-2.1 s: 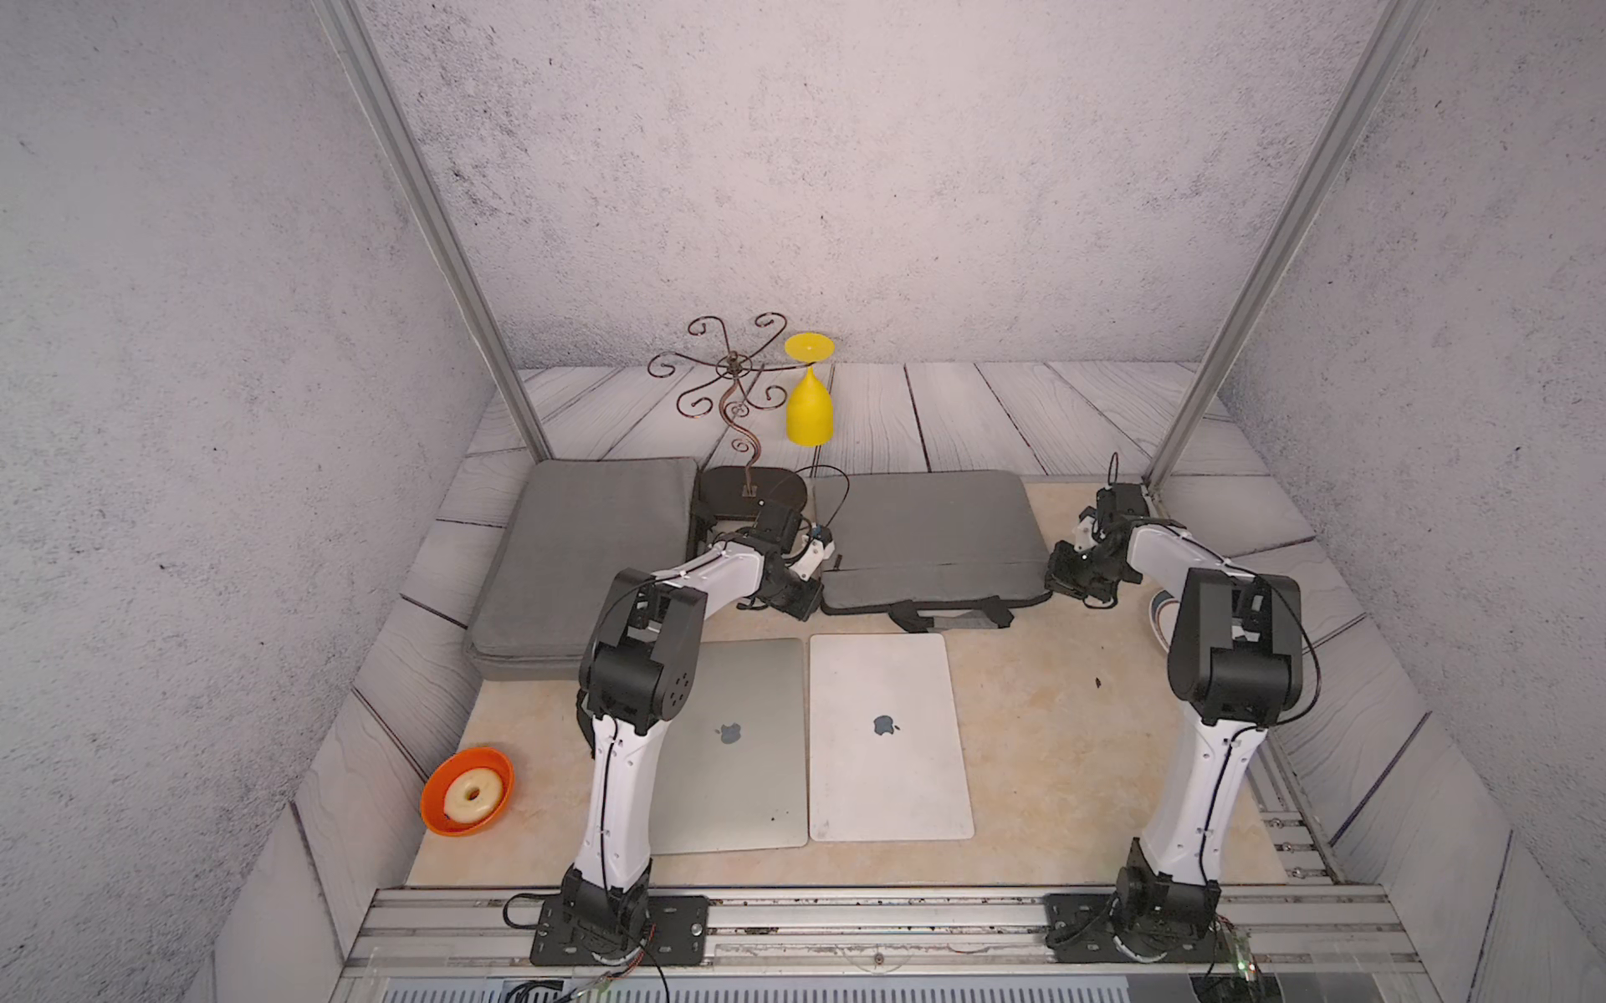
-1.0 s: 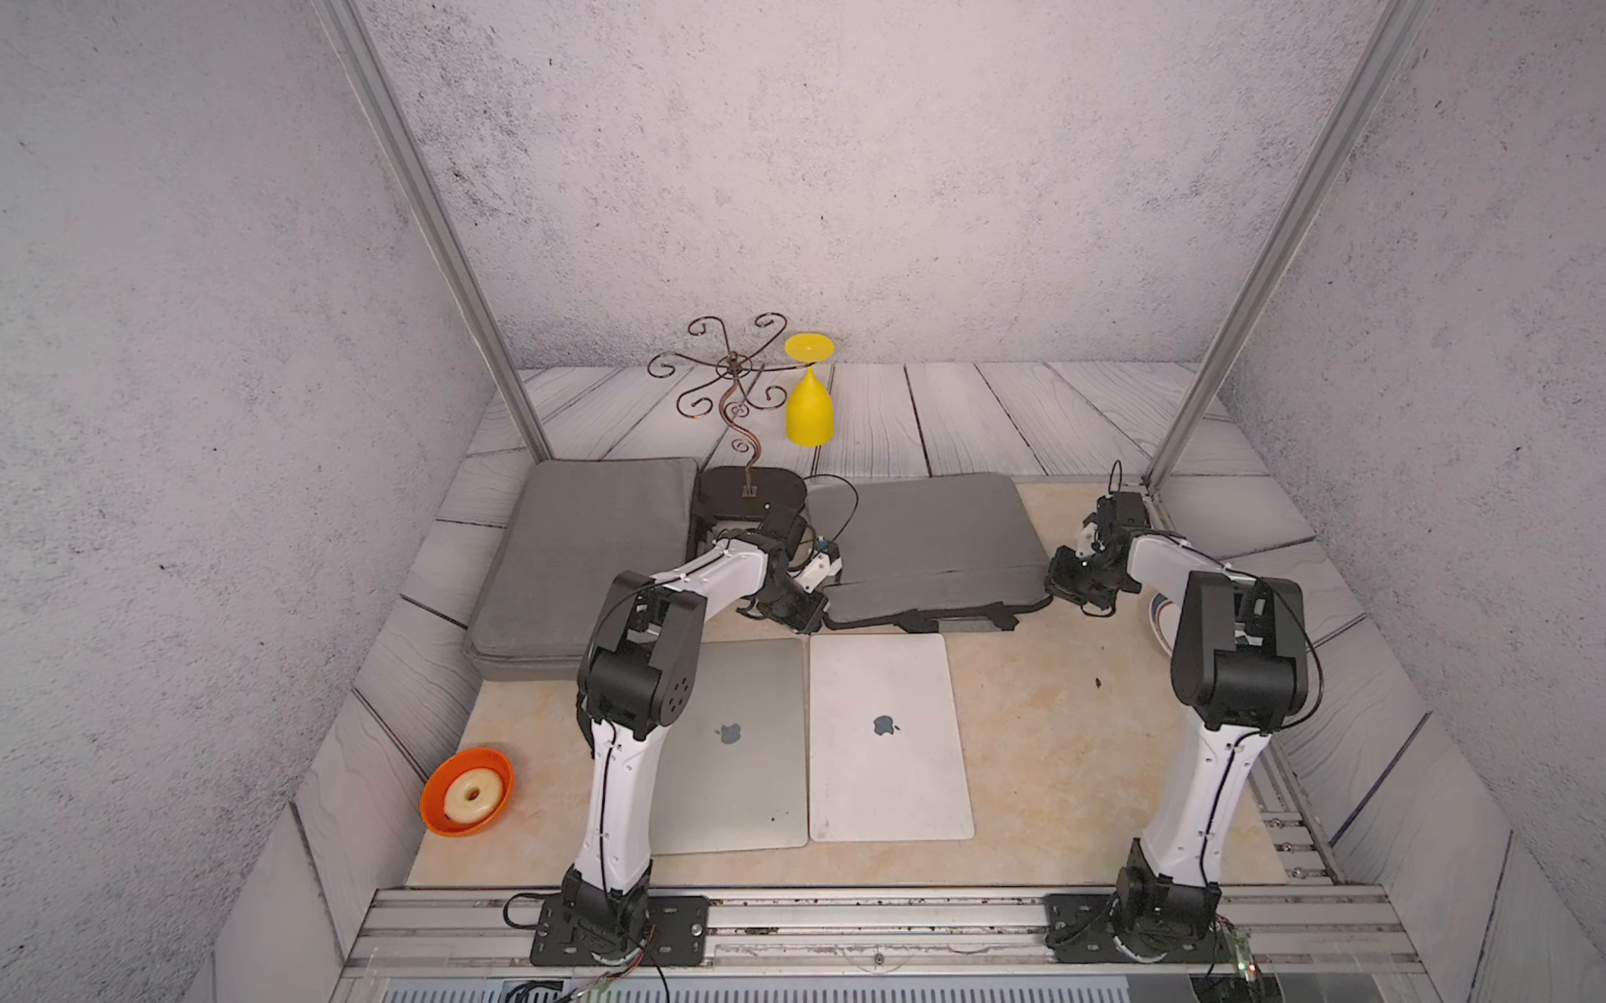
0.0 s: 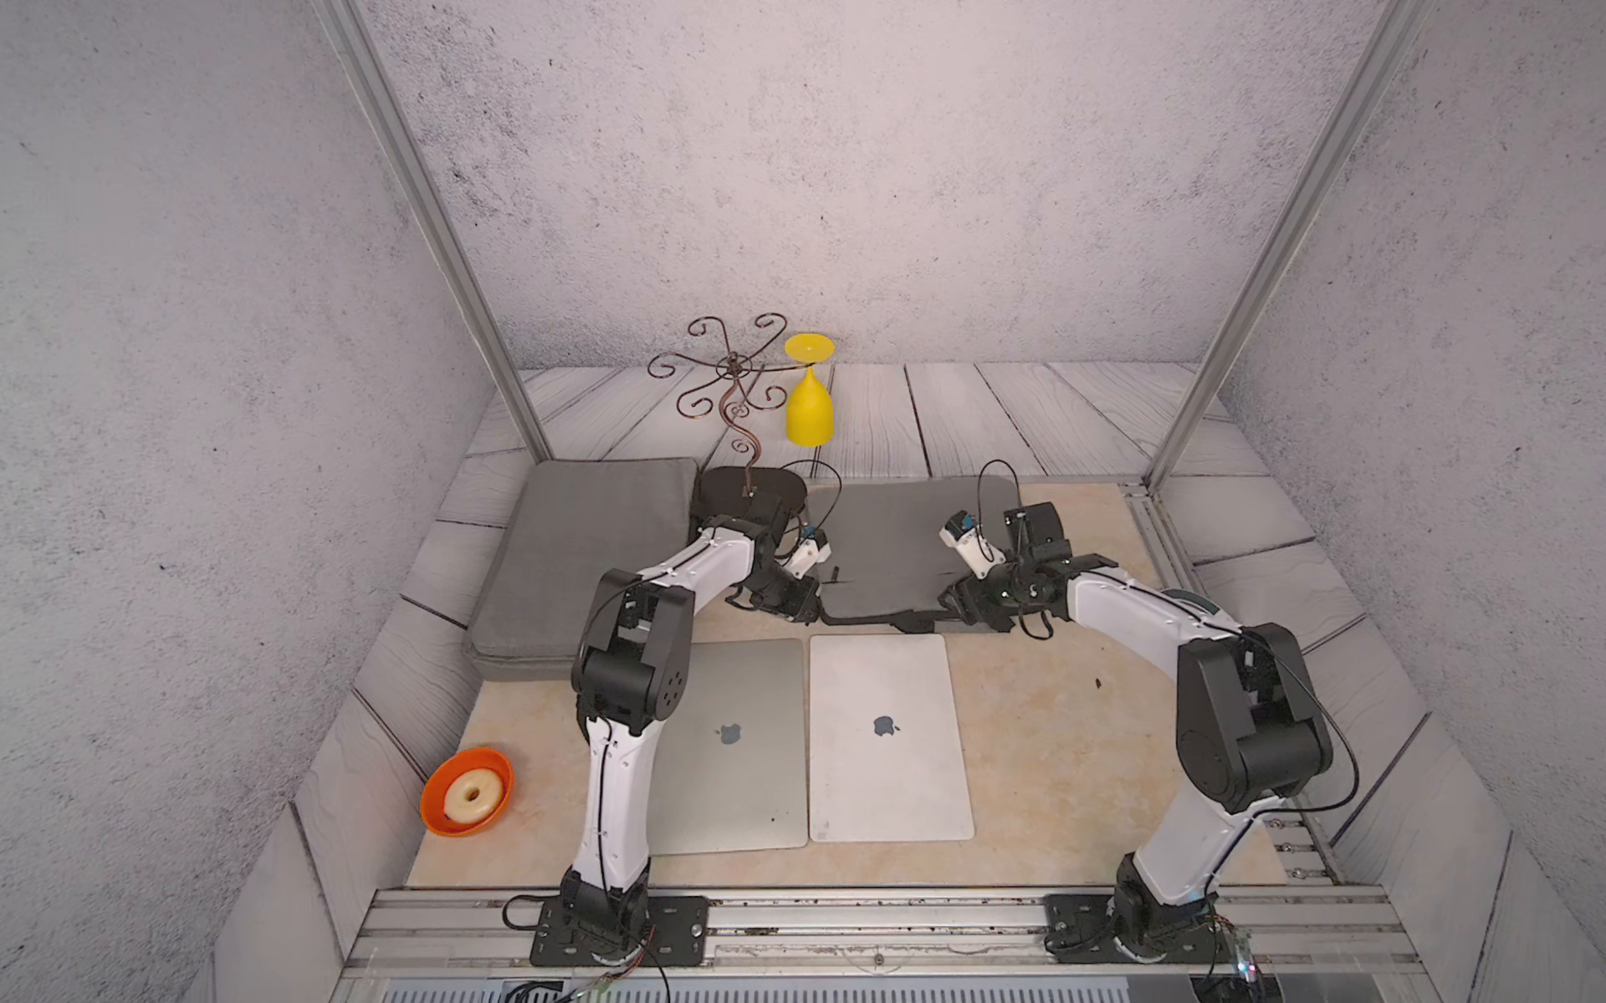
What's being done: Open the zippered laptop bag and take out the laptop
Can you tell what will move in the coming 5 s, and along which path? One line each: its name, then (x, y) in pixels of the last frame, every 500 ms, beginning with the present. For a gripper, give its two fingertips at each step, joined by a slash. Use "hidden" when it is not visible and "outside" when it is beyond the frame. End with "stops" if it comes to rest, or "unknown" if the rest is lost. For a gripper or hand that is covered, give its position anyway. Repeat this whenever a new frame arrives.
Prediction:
robot's left gripper: (815, 618)/(815, 618) (808, 612)/(808, 612) (809, 612)/(809, 612) (812, 622)/(812, 622) (831, 636)/(831, 636) (842, 643)/(843, 643) (859, 646)/(863, 645) (846, 630)/(864, 628) (816, 611)/(838, 604) (818, 619)/(836, 609) (830, 609)/(831, 608)
robot's right gripper: (942, 598)/(971, 577) (896, 632)/(909, 594) (884, 611)/(893, 582) (880, 597)/(883, 591) (886, 603)/(887, 601) (885, 606)/(886, 605) (889, 604)/(890, 603) (888, 605)/(896, 597) (885, 615)/(906, 597) (875, 641)/(897, 626) (858, 636)/(875, 627)

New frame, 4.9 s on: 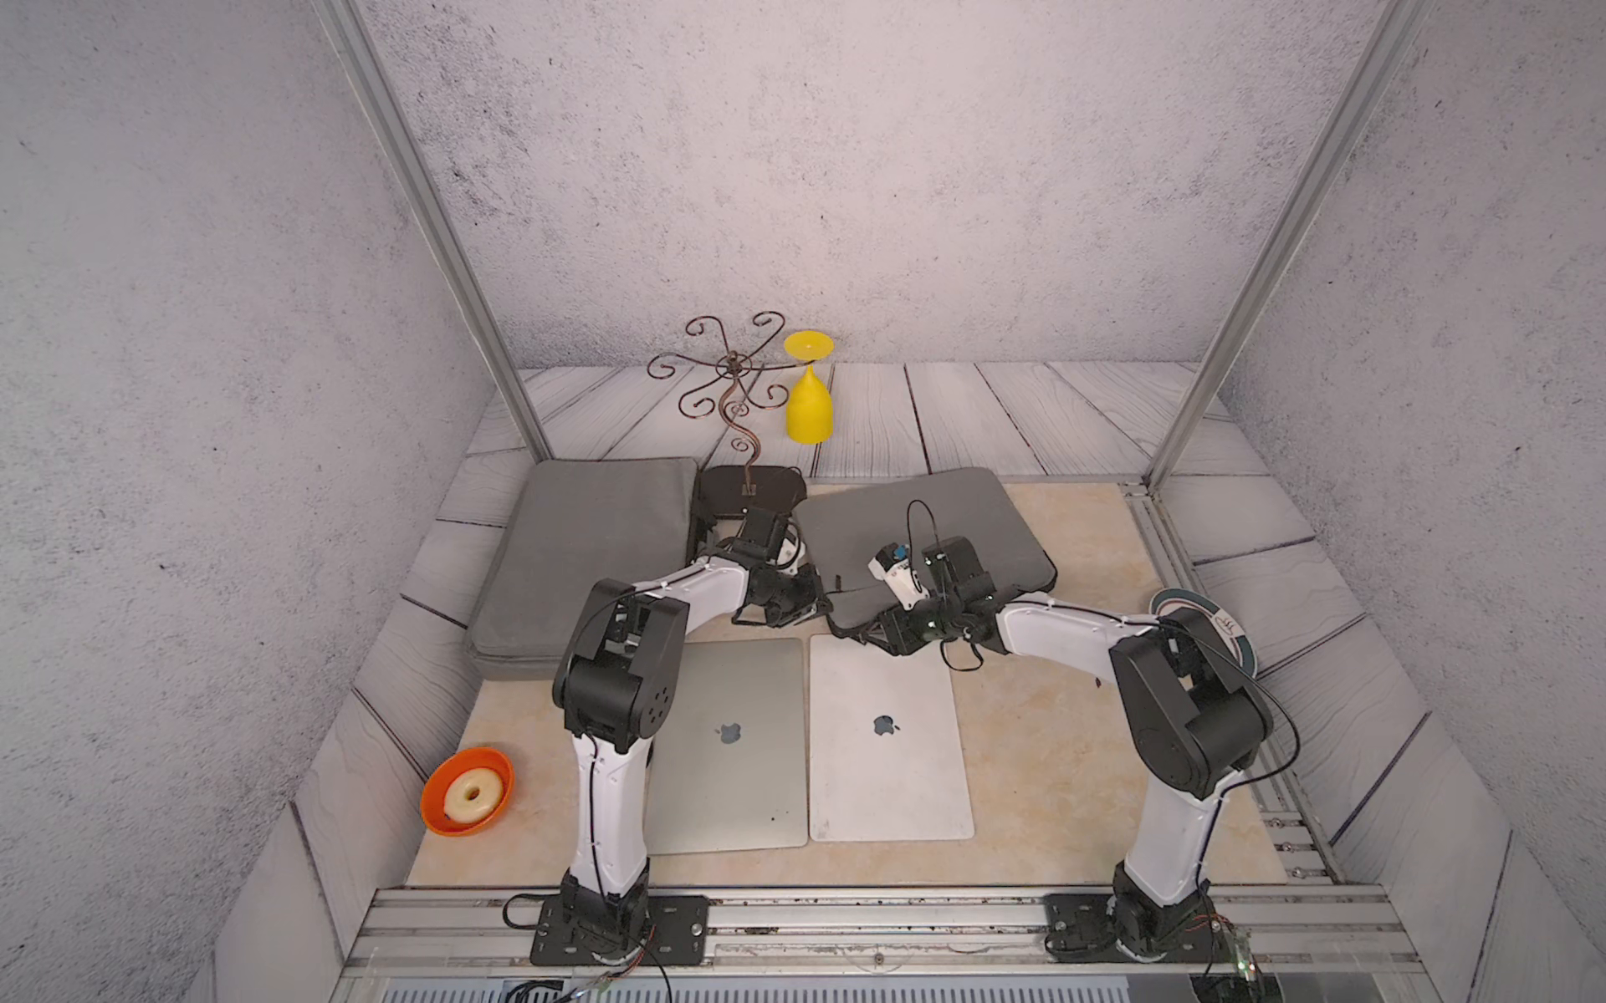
robot's left gripper: (829, 610)/(832, 608) (831, 606)/(832, 605) (831, 602)/(832, 602) (830, 598)/(831, 597) (824, 592)/(824, 591) (813, 592)/(814, 591) (799, 588)/(800, 588) (795, 589)/(795, 589) (797, 587)/(798, 587) (807, 593)/(808, 593) (845, 610)/(846, 610)
robot's right gripper: (862, 635)/(880, 625) (851, 641)/(864, 633) (850, 639)/(855, 636) (859, 640)/(859, 640) (908, 630)/(909, 629) (969, 628)/(970, 628) (1023, 624)/(1024, 623) (1052, 607)/(1053, 607) (1047, 607)/(1057, 607) (1021, 605)/(1056, 628) (985, 598)/(1009, 631)

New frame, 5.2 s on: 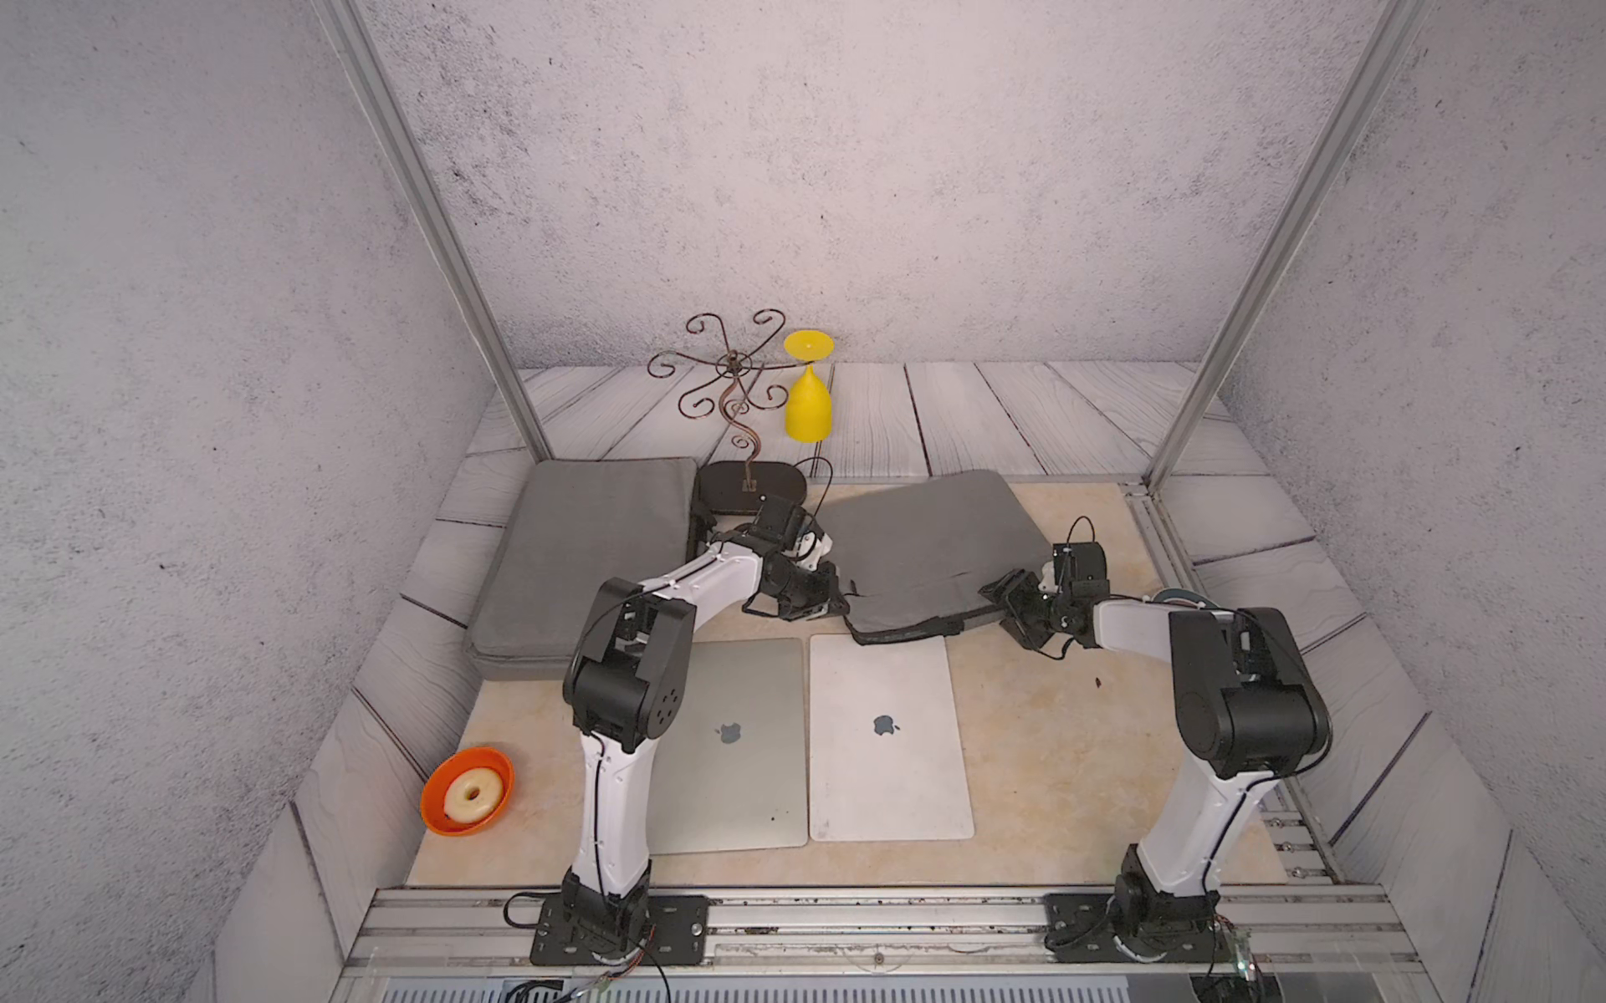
robot's left gripper: (848, 611)/(849, 611) (842, 607)/(861, 602) (809, 563)/(832, 556) (807, 564)/(831, 556) (828, 558)/(829, 558) (842, 576)/(842, 576) (862, 618)/(862, 618) (868, 632)/(868, 632) (865, 626)/(884, 620) (890, 589)/(920, 587) (919, 605)/(952, 610)
robot's right gripper: (981, 592)/(1000, 622) (990, 600)/(992, 604) (997, 601)/(999, 604) (1000, 603)/(1002, 606) (1004, 606)/(1006, 608) (1023, 586)/(1025, 588) (1016, 562)/(1018, 563) (991, 547)/(997, 550) (965, 532)/(982, 539) (988, 538)/(1020, 549) (991, 615)/(1014, 629)

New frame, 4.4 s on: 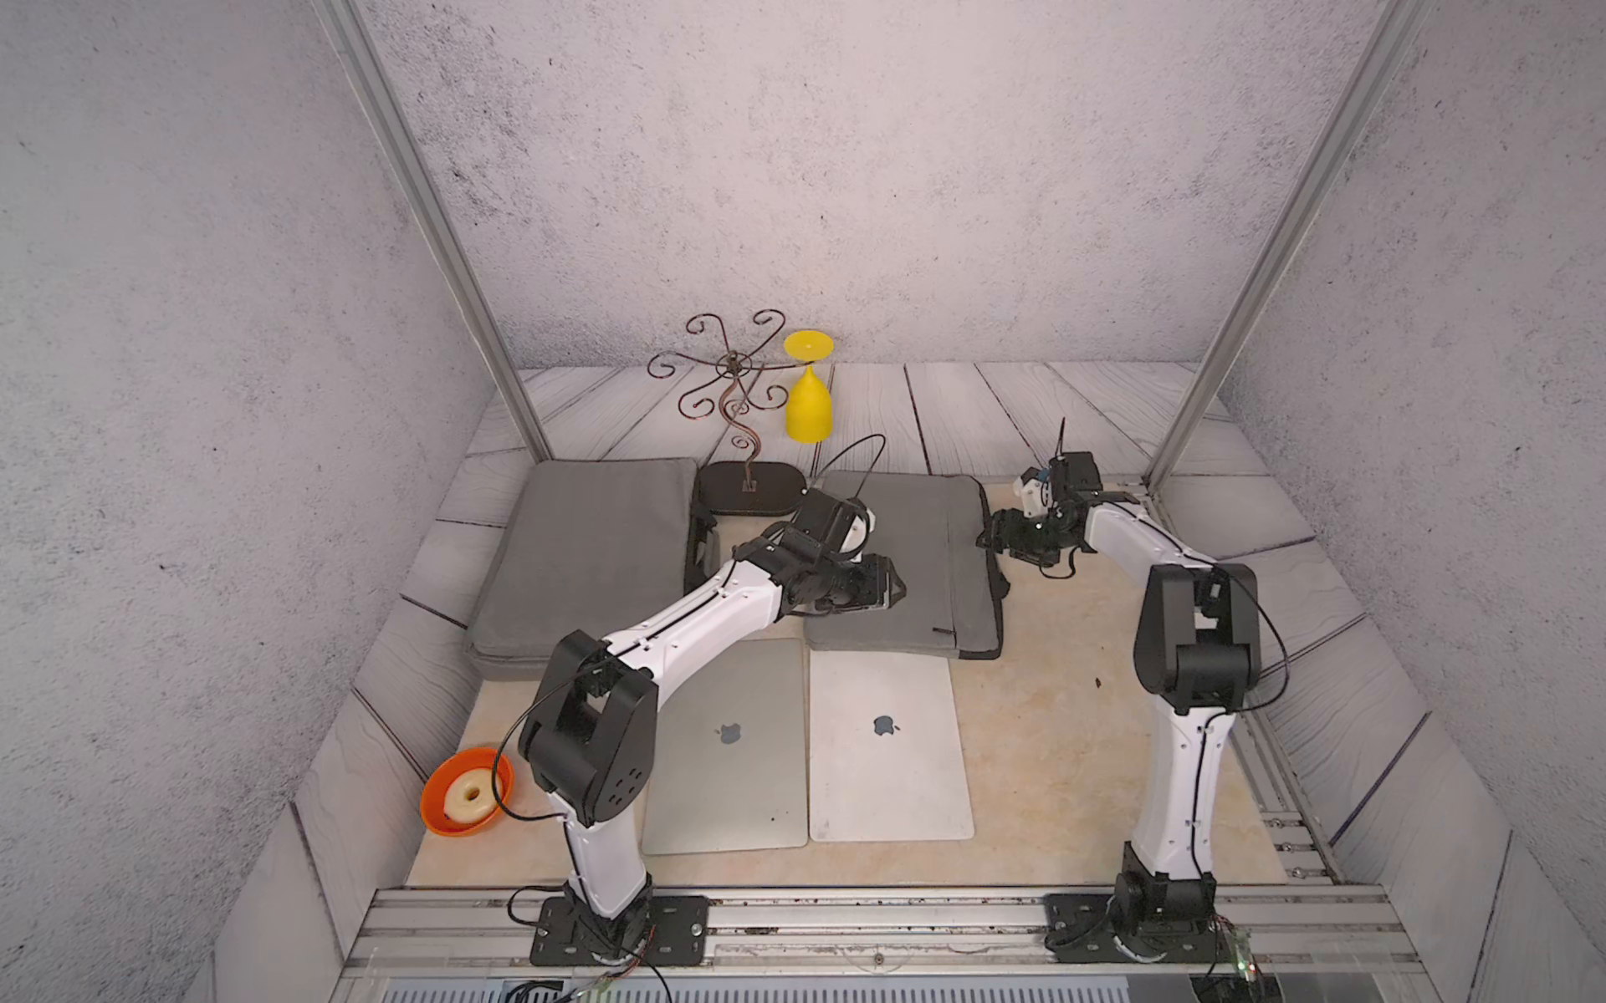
robot's left gripper: (877, 596)/(905, 592) (919, 603)/(951, 608) (923, 596)/(955, 603) (925, 593)/(958, 601) (926, 596)/(958, 604) (931, 565)/(963, 571) (937, 575)/(969, 578) (939, 574)/(971, 579) (946, 584)/(969, 589) (957, 584)/(958, 584) (942, 545)/(942, 545)
robot's right gripper: (978, 541)/(1009, 551) (993, 600)/(1019, 613) (985, 613)/(999, 623) (984, 618)/(998, 626) (981, 619)/(984, 621) (978, 600)/(980, 601) (956, 595)/(957, 595) (952, 601)/(953, 601) (954, 611)/(954, 611) (947, 612)/(959, 607) (986, 587)/(1005, 597)

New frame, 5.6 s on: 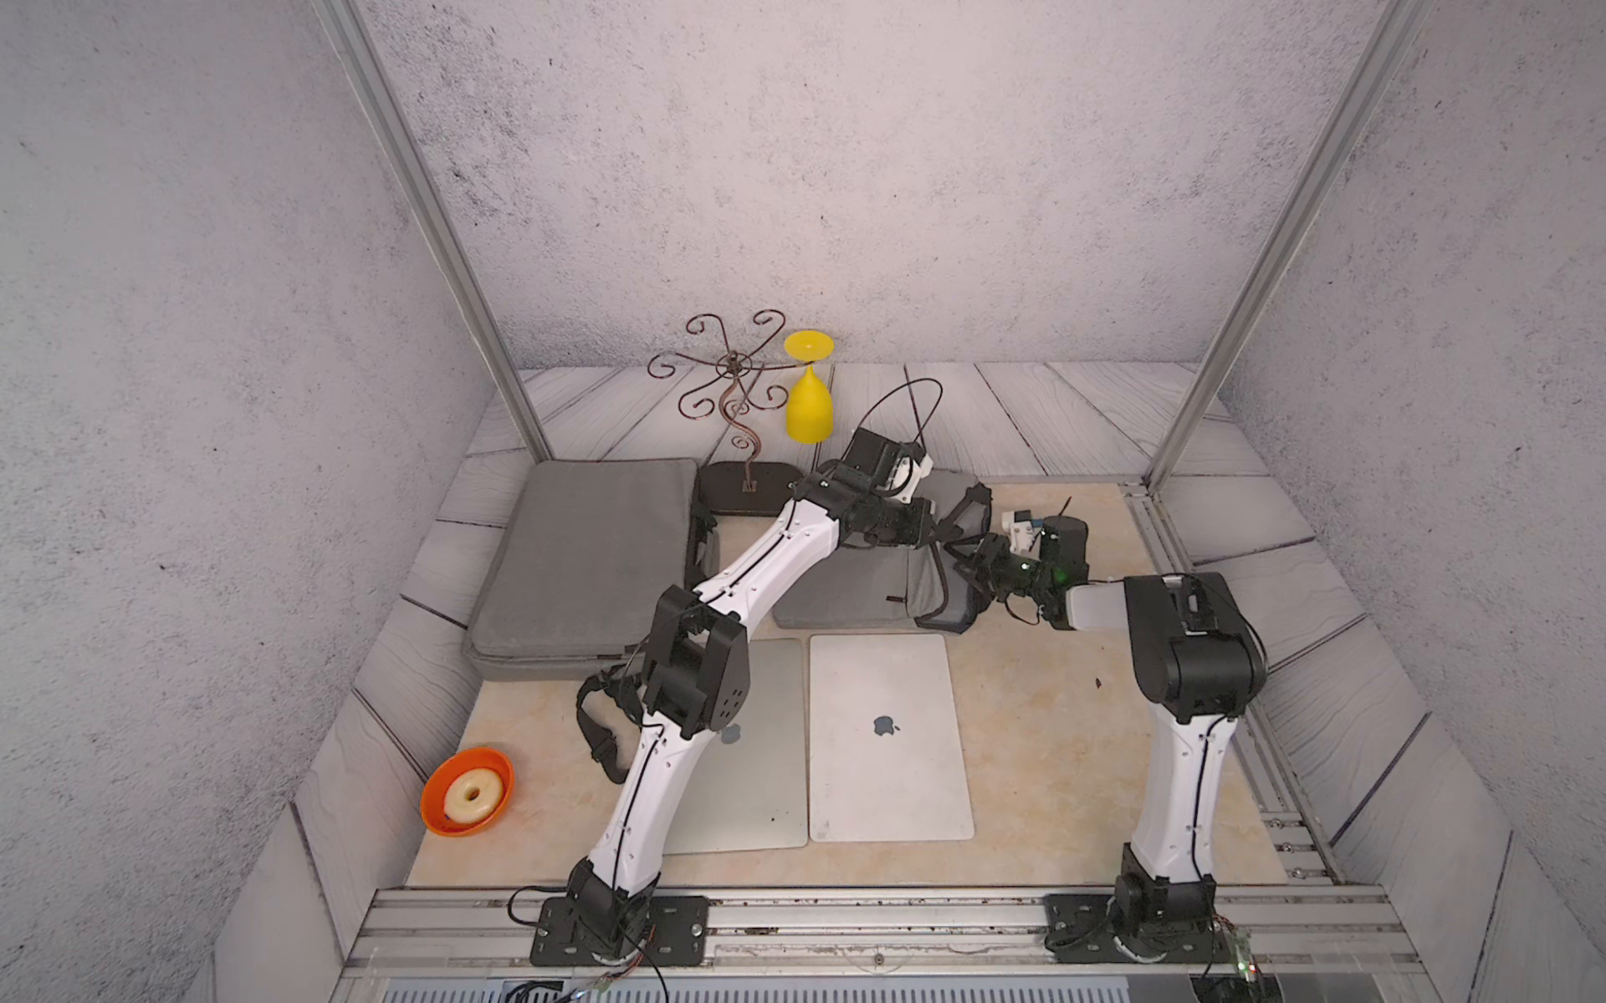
silver laptop: hidden hidden hidden hidden (939, 554) (995, 564) (1018, 617) (1013, 672) (998, 681) (967, 641) (932, 617)
robot's left gripper: (939, 534)/(939, 534) (941, 531)/(941, 531) (939, 537)/(939, 537) (938, 540)/(938, 540) (933, 543)/(933, 543) (930, 544)/(931, 543) (929, 542)/(929, 542) (908, 532)/(924, 530) (884, 528)/(913, 524) (835, 601)/(858, 591) (847, 614)/(861, 600)
robot's right gripper: (944, 546)/(952, 565) (902, 547)/(909, 564) (892, 548)/(893, 552) (919, 556)/(920, 560) (977, 562)/(978, 567) (1024, 576)/(1025, 581) (1054, 632)/(1058, 636) (1060, 687)/(1064, 692) (1042, 690)/(1045, 695) (1016, 644)/(1016, 648) (972, 617)/(972, 621)

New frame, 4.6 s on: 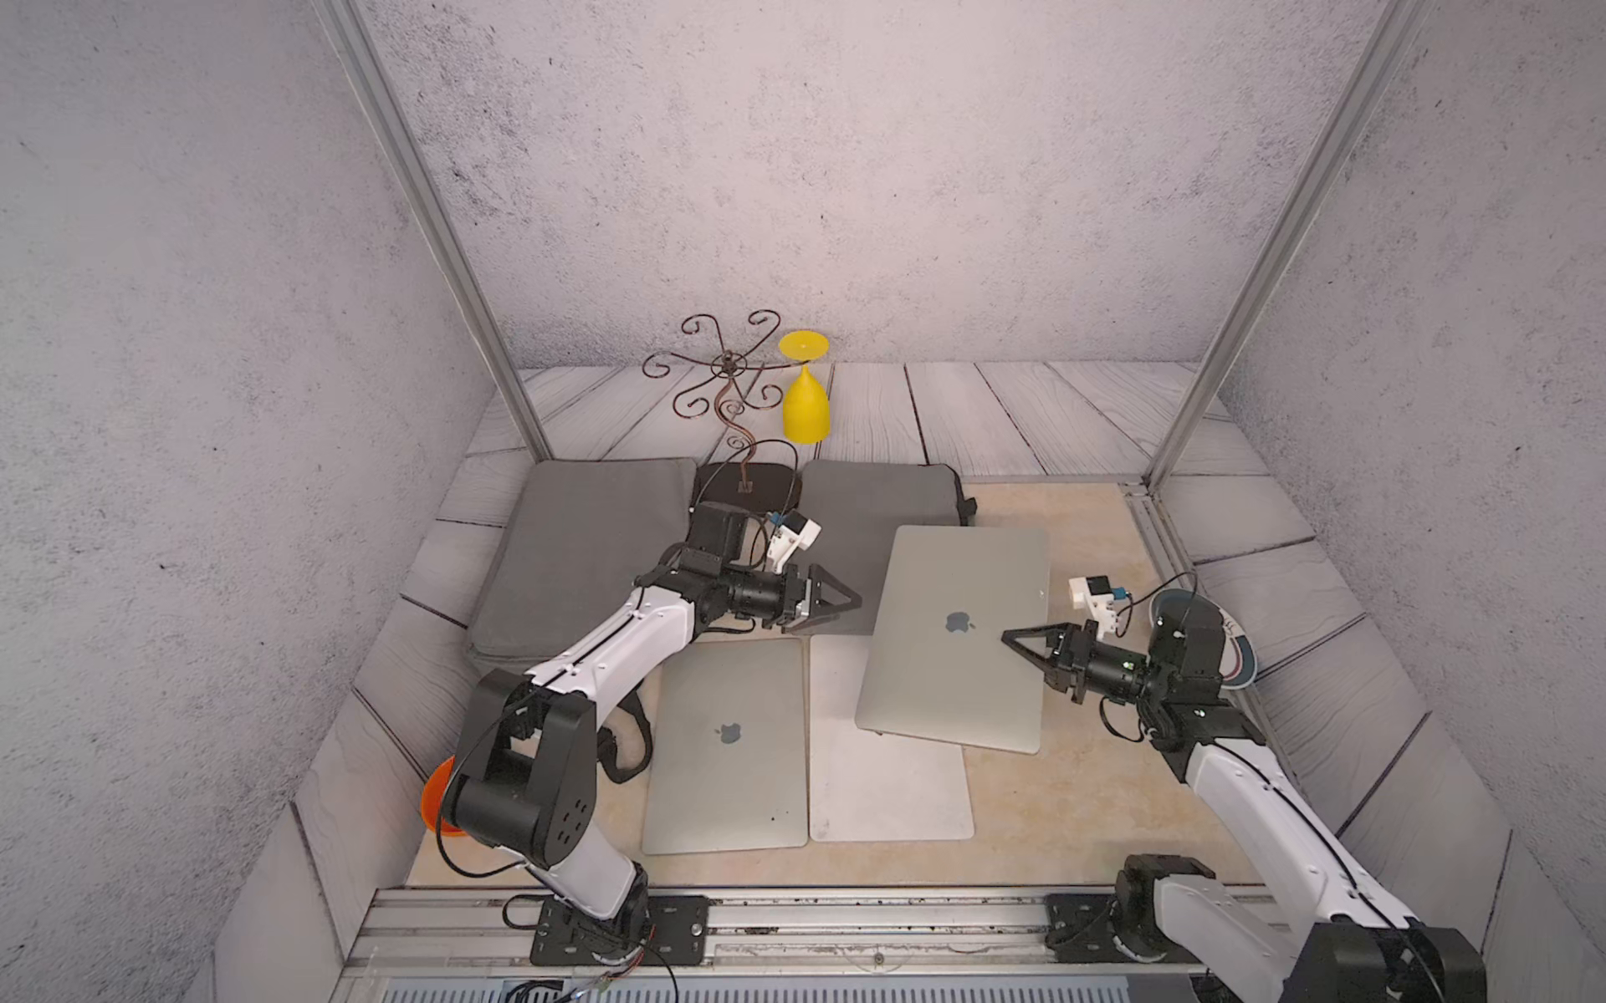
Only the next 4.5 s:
silver laptop: (959, 632) (925, 613) (911, 594) (909, 584) (908, 582) (906, 587) (906, 592) (894, 630) (942, 683) (986, 737)
robot's left gripper: (839, 612)/(859, 601) (849, 611)/(861, 598) (853, 600)/(858, 591) (856, 591)/(858, 586) (856, 589)/(858, 583) (863, 593)/(864, 589) (864, 596)/(866, 592) (853, 632)/(856, 628) (901, 680)/(904, 677) (949, 733)/(953, 730)
robot's right gripper: (1004, 636)/(1004, 641) (968, 617)/(968, 621) (958, 599)/(957, 603) (955, 592)/(953, 595) (952, 591)/(951, 595) (949, 593)/(948, 597) (950, 595)/(947, 607) (1002, 571)/(1019, 578) (1008, 605)/(1040, 614) (1013, 612)/(1050, 623)

